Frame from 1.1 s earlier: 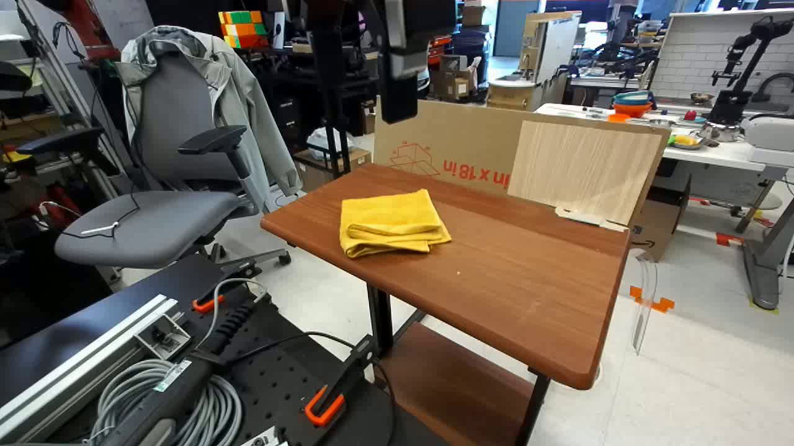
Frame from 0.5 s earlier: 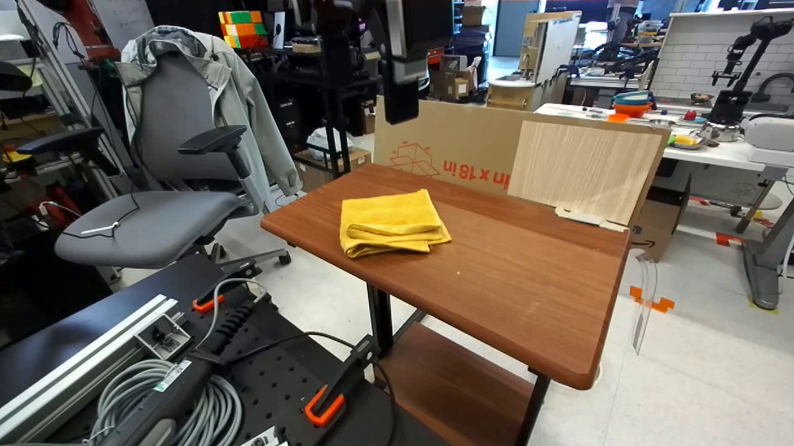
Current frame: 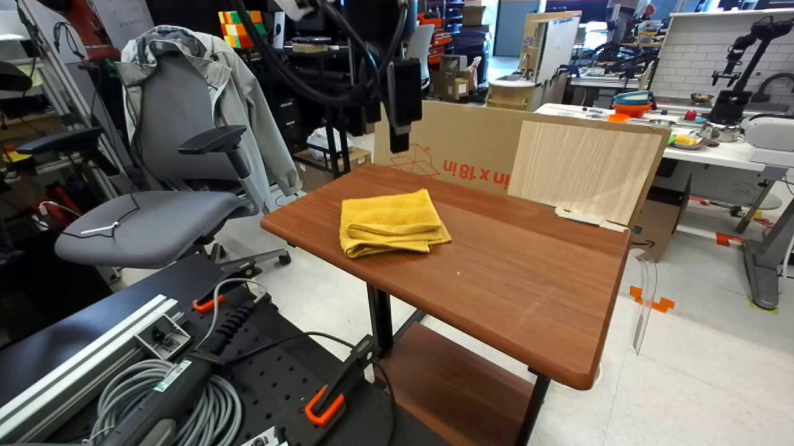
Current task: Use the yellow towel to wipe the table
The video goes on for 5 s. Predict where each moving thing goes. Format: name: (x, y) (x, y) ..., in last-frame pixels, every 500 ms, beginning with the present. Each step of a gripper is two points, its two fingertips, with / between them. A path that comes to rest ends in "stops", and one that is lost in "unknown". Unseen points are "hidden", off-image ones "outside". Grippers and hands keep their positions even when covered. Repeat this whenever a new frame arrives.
yellow towel: (393, 223) (393, 223) (393, 223) (414, 228) (476, 242) (539, 256) (508, 258) (429, 247) (361, 210) (372, 193) (461, 210)
gripper: (399, 148)/(374, 121) (403, 200)/(387, 182) (406, 216)/(391, 197) (383, 236)/(373, 213) (408, 246)/(403, 219) (528, 289)/(529, 251) (493, 289)/(497, 254) (417, 280)/(416, 249) (342, 232)/(336, 216) (370, 202)/(368, 187) (464, 221)/(464, 201)

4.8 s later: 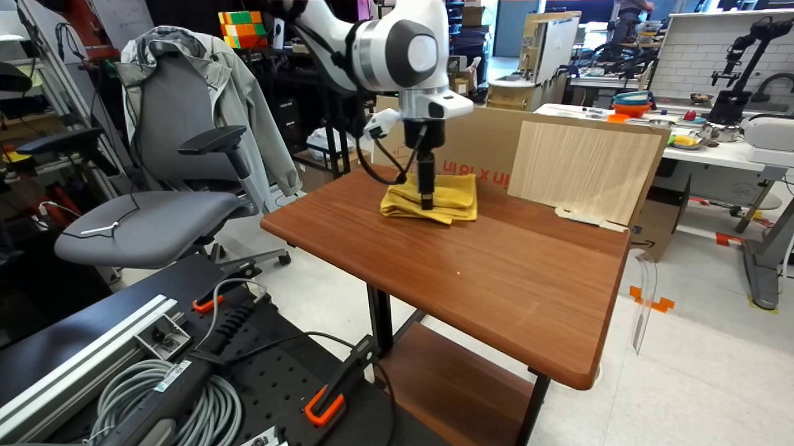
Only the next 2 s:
yellow towel: (431, 197) (503, 230) (515, 255) stops
gripper: (428, 208)/(427, 191) (492, 254)/(496, 229) (502, 274)/(507, 244) (495, 216)/(497, 184) (484, 207)/(487, 174)

